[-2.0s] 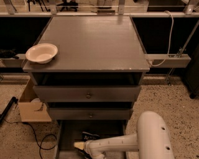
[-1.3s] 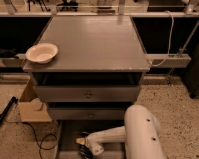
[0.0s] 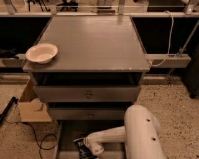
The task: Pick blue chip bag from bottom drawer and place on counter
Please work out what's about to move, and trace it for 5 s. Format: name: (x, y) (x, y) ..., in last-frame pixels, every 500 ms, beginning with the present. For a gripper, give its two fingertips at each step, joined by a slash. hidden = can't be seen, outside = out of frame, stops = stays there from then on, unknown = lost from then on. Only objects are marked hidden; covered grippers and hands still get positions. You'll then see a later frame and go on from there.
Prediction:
blue chip bag: (87, 148) (88, 148) (90, 146) (94, 144) (98, 142) (104, 141) (108, 141) (112, 142) (115, 142) (117, 140) (120, 139)
robot gripper: (84, 140)/(87, 138) (85, 139)/(86, 138) (88, 138)/(89, 136) (92, 135)/(93, 134) (96, 133)/(97, 132) (101, 132)/(103, 131) (105, 132)/(106, 130) (108, 132)/(109, 130) (111, 131)/(112, 130) (113, 130)/(115, 128) (116, 129)/(117, 127)

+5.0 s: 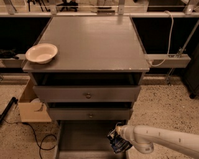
blue chip bag: (120, 139) (124, 137) (132, 132) (141, 125) (144, 122) (142, 121) (141, 120) (144, 114) (148, 109) (150, 105) (155, 95)
robot gripper: (116, 129)/(117, 127) (121, 126)/(122, 125) (129, 121)/(130, 119) (139, 114)/(140, 112) (141, 111)/(142, 109) (140, 110)/(141, 108) (138, 110)/(139, 107) (141, 104)/(142, 102) (145, 98)/(146, 96) (147, 93)/(149, 91) (152, 84)/(154, 81)

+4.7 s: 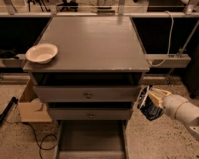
blue chip bag: (151, 103) (157, 92) (161, 84) (160, 78) (160, 60) (157, 45) (152, 35) (146, 27) (135, 17) (124, 19) (116, 22)
robot gripper: (148, 92)/(150, 89) (154, 80)/(156, 77) (159, 71)/(162, 68) (159, 65)/(161, 62) (158, 47)/(161, 43) (154, 32)/(158, 27) (147, 21)/(151, 16) (141, 13)/(145, 9) (129, 4)/(132, 0) (118, 5)/(120, 1) (110, 7)/(113, 3)

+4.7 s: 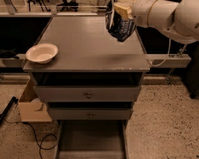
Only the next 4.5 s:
blue chip bag: (120, 19) (115, 23) (109, 28) (103, 30) (101, 32) (99, 36) (99, 42) (97, 47) (96, 49) (96, 51)
robot gripper: (114, 5)/(117, 1) (108, 8)/(111, 5) (102, 12)/(104, 8) (96, 14)/(99, 11) (93, 17)/(96, 13) (92, 22)/(94, 18) (91, 28)/(94, 25) (90, 33)/(92, 30) (89, 34)/(91, 31) (88, 35)/(91, 31)

